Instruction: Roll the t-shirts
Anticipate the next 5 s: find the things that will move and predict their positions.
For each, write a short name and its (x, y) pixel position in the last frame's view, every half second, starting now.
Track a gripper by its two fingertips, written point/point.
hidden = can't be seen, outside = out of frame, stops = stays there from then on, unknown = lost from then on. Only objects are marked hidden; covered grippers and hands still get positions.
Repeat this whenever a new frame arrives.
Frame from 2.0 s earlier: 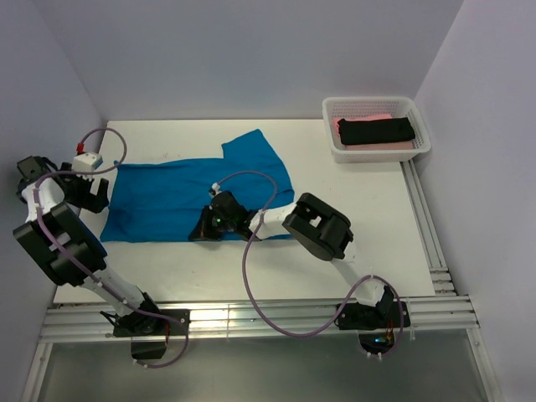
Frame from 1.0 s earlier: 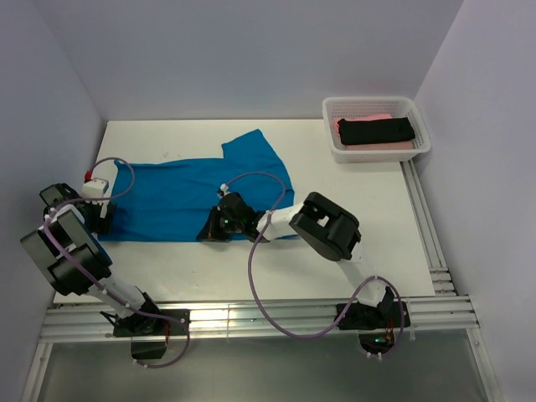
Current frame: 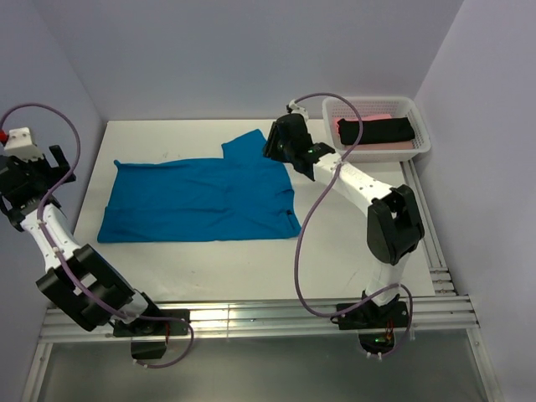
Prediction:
blue t-shirt: (207, 196) (207, 196) (207, 196) (207, 196) (207, 196) (207, 196) (207, 196) (207, 197) (208, 198) (211, 207) (216, 220)
robot's left gripper: (31, 170)/(67, 163) (28, 135)/(70, 134) (45, 106)/(89, 118) (95, 159)/(120, 158) (98, 159)/(120, 156) (90, 185)/(117, 184) (91, 224)/(117, 218) (89, 233)/(115, 226) (99, 238)/(111, 234) (106, 238)/(106, 238) (106, 262)/(106, 262)
robot's right gripper: (263, 150)/(272, 152) (273, 140)/(297, 144) (275, 134)/(298, 135) (254, 126)/(272, 126) (262, 145)/(277, 148) (284, 183)/(302, 187) (283, 226)/(300, 229) (291, 233)/(294, 233) (293, 234)/(293, 234) (296, 241)/(296, 241) (306, 265)/(306, 265)

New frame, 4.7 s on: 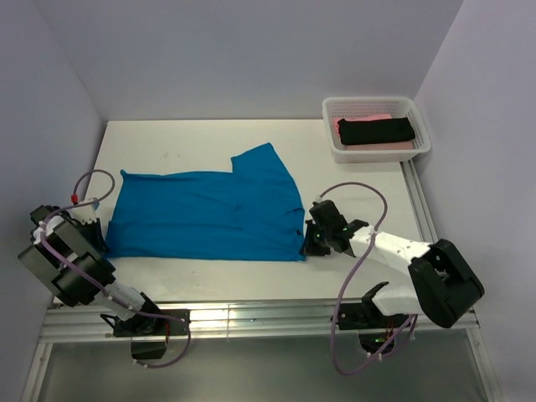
blue t-shirt: (214, 213) (217, 225) stops
robot's left gripper: (107, 251)/(107, 251) (96, 269)/(115, 266) (70, 238)/(93, 236) (99, 195)/(114, 194) (108, 186)/(121, 184) (109, 179)/(122, 177) (110, 180)/(123, 178) (113, 179)/(126, 178) (113, 179)/(126, 178) (115, 180)/(128, 178) (122, 174)/(134, 173)
robot's right gripper: (301, 253)/(301, 253) (303, 272)/(319, 274) (300, 230)/(314, 232) (288, 176)/(297, 177) (277, 148)/(287, 149) (271, 153)/(282, 156) (267, 149)/(277, 151) (269, 156)/(277, 158) (273, 156)/(278, 157) (274, 157)/(274, 157) (271, 150)/(271, 150)

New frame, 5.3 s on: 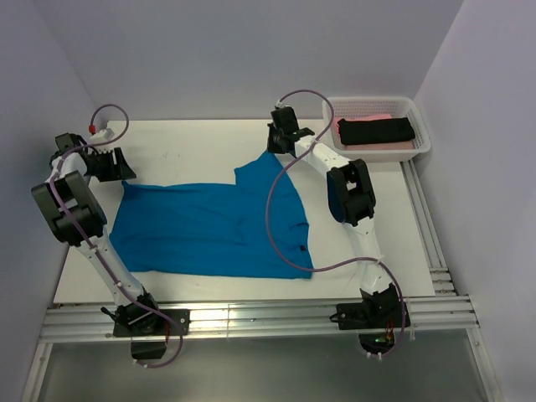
robot's left gripper: (123, 177)/(136, 176) (125, 180)/(133, 179) (119, 181)/(129, 180) (120, 182)/(129, 180) (127, 181)/(129, 181) (125, 180)/(125, 180) (127, 184)/(127, 184) (128, 187)/(128, 187) (125, 187)/(125, 187) stops
robot's right gripper: (270, 150)/(270, 150) (270, 150)/(270, 150) (270, 151)/(270, 151) (270, 151)/(270, 151) (270, 152)/(270, 152) (273, 150)/(273, 150) (273, 151)/(273, 151) (275, 149)/(275, 149) (278, 151)/(278, 151) (281, 153)/(281, 153) (287, 159)/(287, 159)

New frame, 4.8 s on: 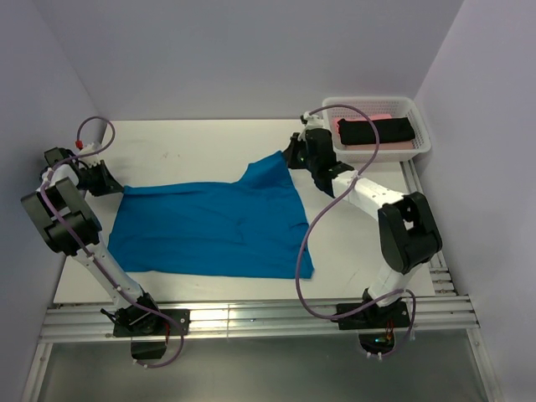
robot's right gripper: (283, 154)/(283, 154) (289, 160)/(289, 160) (285, 160)/(290, 159) (280, 171)/(291, 172) (283, 175)/(294, 177) (282, 175)/(286, 176) (285, 172)/(285, 172) (288, 156)/(288, 156) (291, 163)/(291, 163) (294, 167)/(294, 167) (295, 171)/(295, 171)

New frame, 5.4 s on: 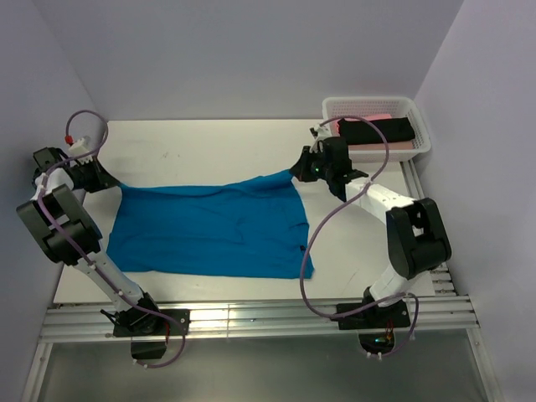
robot's left gripper: (119, 182)/(119, 182) (125, 179)/(125, 179) (119, 175)/(126, 171) (123, 181)/(130, 178) (133, 179)/(133, 179) (119, 178)/(126, 173) (120, 179)/(128, 175) (126, 158)/(136, 161) (140, 179)/(146, 183) (141, 183)/(142, 185) (142, 181)/(142, 181)
robot's right gripper: (291, 170)/(291, 170) (283, 161)/(283, 161) stops

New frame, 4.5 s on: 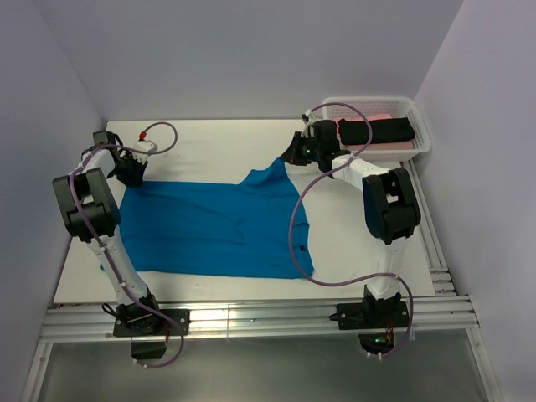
robot's left gripper: (141, 184)/(142, 184) (142, 181)/(142, 181) (142, 176)/(142, 176) (137, 166)/(144, 169) (125, 166)/(133, 168) (124, 174)/(133, 176) (118, 174)/(131, 174) (114, 175)/(134, 172) (107, 170)/(129, 165) (121, 172)/(135, 169) (131, 174)/(137, 173)

